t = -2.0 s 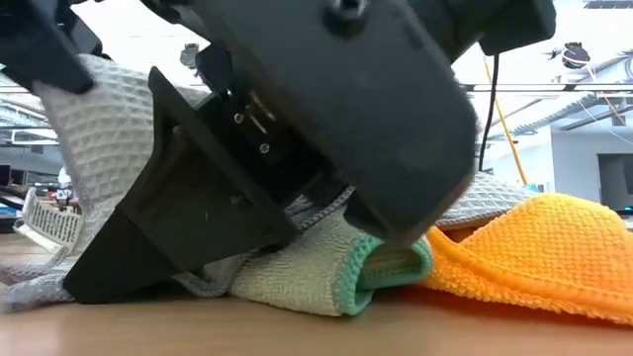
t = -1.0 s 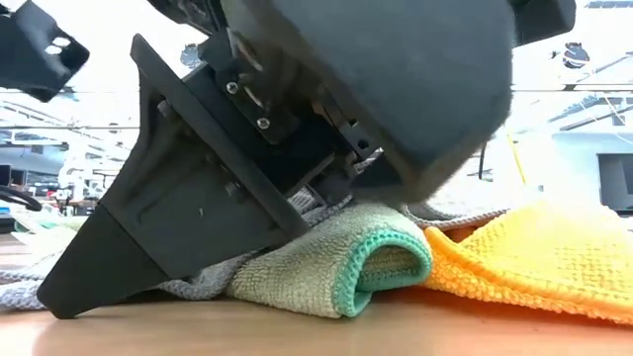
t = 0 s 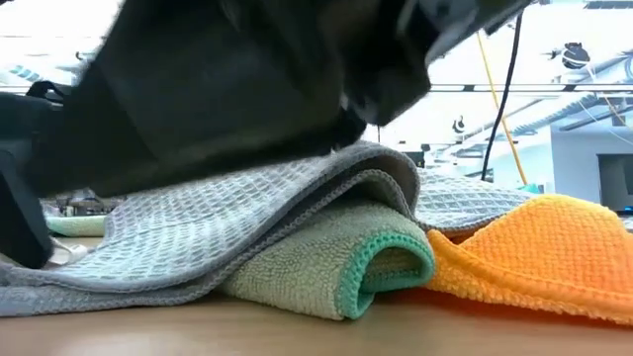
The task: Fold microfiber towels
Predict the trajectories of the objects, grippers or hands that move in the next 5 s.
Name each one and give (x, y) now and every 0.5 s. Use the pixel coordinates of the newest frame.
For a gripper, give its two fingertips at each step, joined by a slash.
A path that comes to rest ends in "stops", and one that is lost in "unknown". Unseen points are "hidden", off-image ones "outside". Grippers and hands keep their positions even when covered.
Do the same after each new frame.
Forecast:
gray waffle-weave towel: (252, 222) (252, 222) (252, 222) (257, 218) (232, 153) (228, 153) (239, 127) (260, 105) (281, 96) (316, 89) (316, 87)
curled light green towel: (304, 247) (304, 247) (304, 247) (289, 246) (281, 246) stops
robot's left gripper: (36, 259)/outside outside (64, 278)/outside (31, 244)/(27, 246) outside outside (115, 58)/outside (91, 164)/outside (161, 133)/(135, 197) (174, 103)/(170, 132) (167, 113)/(152, 142)
robot's right gripper: (47, 166)/(104, 176) outside outside outside/(169, 17) outside/(136, 69) (83, 73)/(110, 83) (88, 6)/(89, 7) outside outside outside outside

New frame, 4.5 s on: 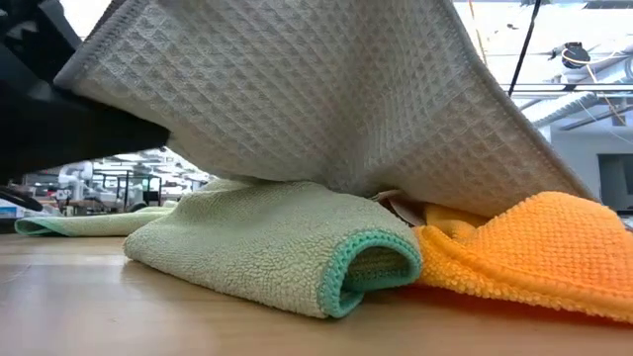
gray waffle-weave towel: (316, 89) (316, 87) (316, 85) (274, 61) (157, 61) (148, 64) (163, 96) (151, 101) (119, 123) (84, 170) (49, 218)
robot's left gripper: (174, 103)/(170, 132) (167, 113)/(152, 142) (159, 100)/(154, 108) outside outside outside outside outside outside outside outside
robot's right gripper: outside outside outside outside outside outside outside outside outside outside (13, 102)/(13, 103)

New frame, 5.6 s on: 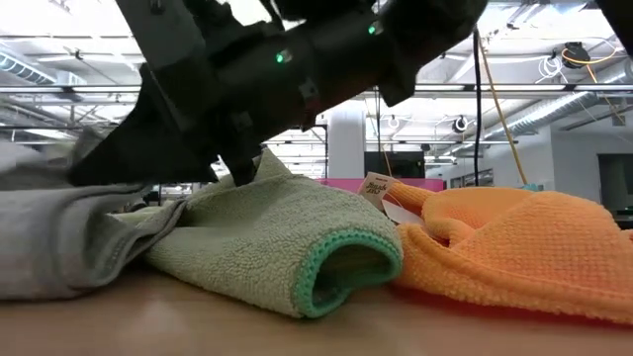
gray waffle-weave towel: (49, 227) (58, 229) (64, 229) (69, 227) (74, 235) (69, 238) (64, 240) (64, 241) (66, 242) (57, 234) (54, 202)
curled light green towel: (272, 237) (270, 234) (270, 230) (271, 226) (275, 218) (273, 226) stops
robot's left gripper: outside outside (6, 212)/(3, 214) (46, 206)/(43, 210) (56, 181)/(51, 191) outside outside outside (90, 263)/(7, 301) (106, 273)/(103, 276) (100, 119)/(94, 117)
robot's right gripper: (84, 177)/(84, 177) (132, 200)/(132, 200) (144, 200)/(144, 200) (170, 191)/(175, 191) (195, 161)/(219, 157) (72, 81)/(103, 97) (79, 146)/(113, 151) (103, 133)/(151, 141) (129, 147)/(169, 148) (130, 148)/(167, 146) (95, 114)/(151, 108)

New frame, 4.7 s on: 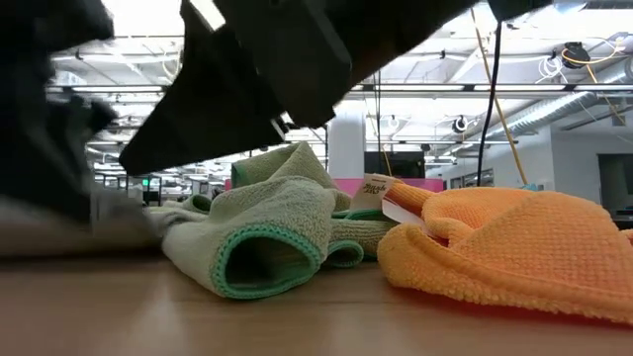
gray waffle-weave towel: (44, 225) (60, 187) (71, 156) (86, 137) (148, 107) (255, 71) (324, 94) (386, 91) (384, 107) (366, 113) (348, 119)
robot's left gripper: (104, 216)/(99, 217) (97, 92)/(89, 88) (108, 86)/(91, 74) outside (29, 14)/outside outside (243, 34)/(262, 16) (281, 58)/(303, 41) (314, 62)/(334, 47) (315, 76)/(339, 59) (302, 115)/(327, 105)
robot's right gripper: (132, 158)/(168, 151) (95, 124)/(143, 115) (107, 124)/(109, 124) (141, 89)/(142, 89) (189, 44)/(189, 45) outside (332, 34)/(332, 34) (371, 44)/(371, 44) (381, 59)/(381, 59) (358, 58)/(358, 58) (341, 84)/(341, 84)

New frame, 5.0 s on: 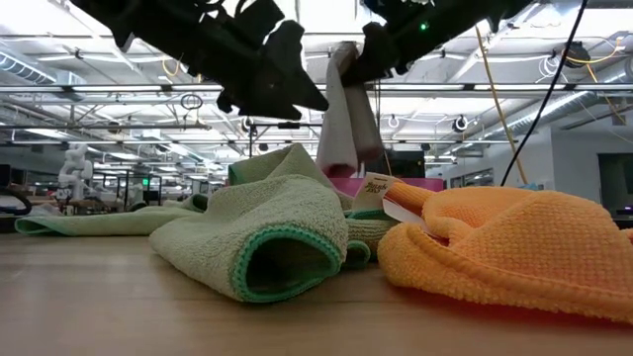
gray waffle-weave towel: (348, 119) (344, 115) (342, 117) (343, 128) (331, 138) (324, 144) (325, 148) (326, 152) (331, 158) (336, 163) (335, 171)
robot's left gripper: (302, 115)/(327, 105) (303, 133)/(329, 127) (318, 135)/(349, 131) (317, 146)/(323, 146) (277, 134)/(278, 134) (278, 126)/(278, 126) (278, 139)/(278, 140) (281, 139)/(280, 140) (277, 157)/(275, 158) (277, 156)/(277, 157) (285, 164)/(285, 165)
robot's right gripper: (341, 84)/(341, 84) (337, 75)/(337, 75) (339, 78)/(339, 78) (344, 90)/(344, 90) (355, 116)/(355, 116) (358, 129)/(358, 129) (362, 143)/(363, 143) (363, 142)/(363, 142) (372, 153)/(370, 154) (372, 133)/(369, 135) (378, 155)/(378, 155)

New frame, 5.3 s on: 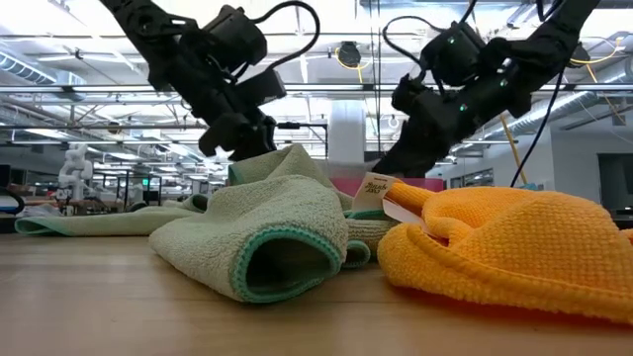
light green towel with tag: (129, 221) (129, 221) (129, 221) (129, 221) (129, 221) (129, 221) (129, 221) (131, 218) (141, 203) (152, 188) (160, 176)
robot's left gripper: (289, 178)/(287, 180) (291, 166)/(291, 174) (310, 155)/(310, 157) (300, 195)/(301, 195) (290, 214)/(290, 214) (280, 144)/(280, 144) (208, 165)/(208, 165) (207, 193)/(211, 202) (217, 188)/(218, 188) (197, 112)/(197, 112) (180, 71)/(180, 71)
robot's right gripper: (374, 174)/(374, 174) (373, 181)/(375, 183) (354, 149)/(356, 151) (346, 207)/(346, 207) (349, 222)/(349, 222) (341, 167)/(341, 168) (354, 110)/(354, 110) (355, 112)/(355, 112) (347, 95)/(347, 96) (341, 113)/(341, 114) (327, 81)/(332, 92)

